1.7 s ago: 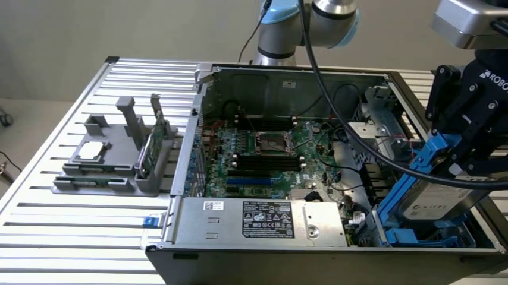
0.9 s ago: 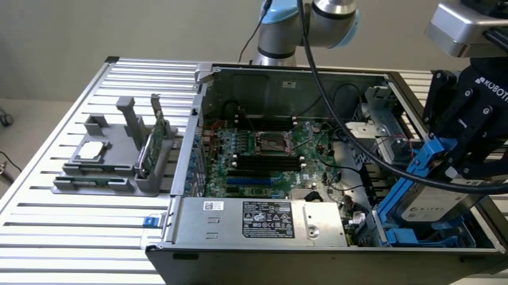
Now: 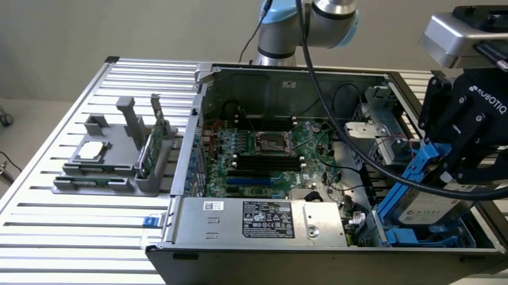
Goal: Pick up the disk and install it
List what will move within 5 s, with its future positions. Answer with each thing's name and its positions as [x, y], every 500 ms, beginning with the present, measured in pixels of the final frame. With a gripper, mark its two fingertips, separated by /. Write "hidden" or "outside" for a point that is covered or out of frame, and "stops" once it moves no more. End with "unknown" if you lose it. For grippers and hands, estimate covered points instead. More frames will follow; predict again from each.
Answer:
hard disk in blue caddy: [432, 192] [429, 195] [427, 197] [424, 200] [421, 203] [418, 206] [417, 208] [413, 215] [408, 225] [406, 230] [406, 232]
gripper: [420, 174]/[429, 189] [417, 176]/[426, 192] [414, 179]/[423, 195] [411, 182]/[420, 198] [408, 186]/[416, 201] [405, 189]/[413, 204] [403, 192]/[410, 207] stops

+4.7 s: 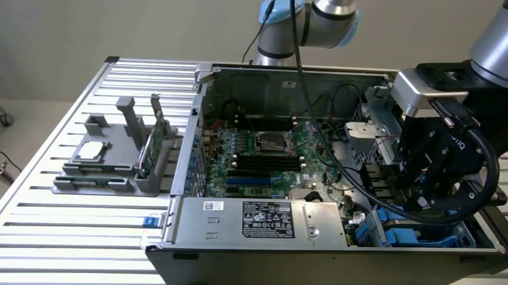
gripper: [400, 190]/[410, 210] [403, 190]/[413, 210] [407, 191]/[417, 210] [411, 191]/[421, 210] [414, 191]/[425, 211] [417, 191]/[428, 211] [418, 191]/[429, 211] [418, 192]/[429, 212] [419, 198]/[425, 209] [419, 205]/[420, 206] [417, 209]/[417, 210]

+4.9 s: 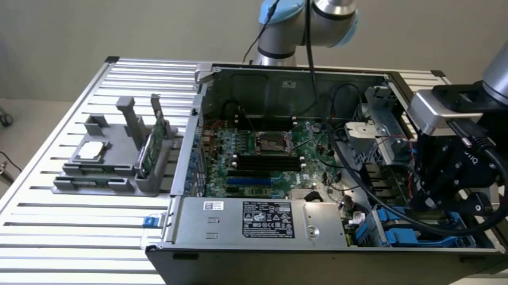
gripper: [417, 209]/[417, 209] [415, 212]/[415, 213] [413, 215]/[413, 215] [414, 216]/[414, 216] [414, 216]/[414, 217] [421, 210]/[421, 210] [424, 207]/[425, 207] [425, 207]/[425, 207] [425, 206]/[425, 207] stops

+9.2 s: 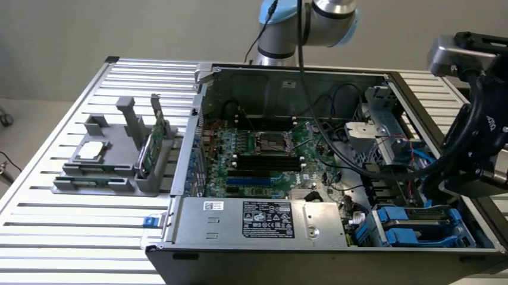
gripper: [431, 189]/[432, 201] [432, 189]/[431, 200] [433, 188]/[431, 200] [434, 188]/[431, 199] [436, 188]/[432, 198] [438, 188]/[433, 198] [440, 188]/[434, 197] [441, 188]/[435, 197] [443, 188]/[435, 196] stops

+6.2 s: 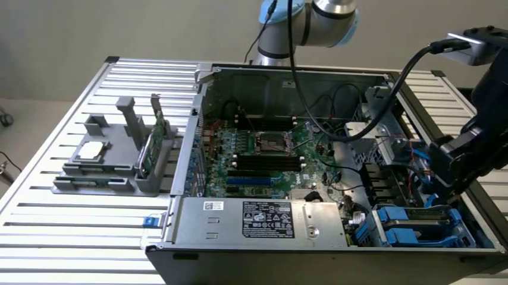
gripper: [449, 191]/[437, 195] [449, 192]/[436, 195] [449, 193]/[435, 195] [449, 194]/[434, 195] [449, 195]/[433, 195] [448, 196]/[432, 194] [448, 196]/[431, 194] [449, 195]/[432, 192] [453, 191]/[436, 188] [458, 190]/[440, 187] [463, 190]/[445, 186]

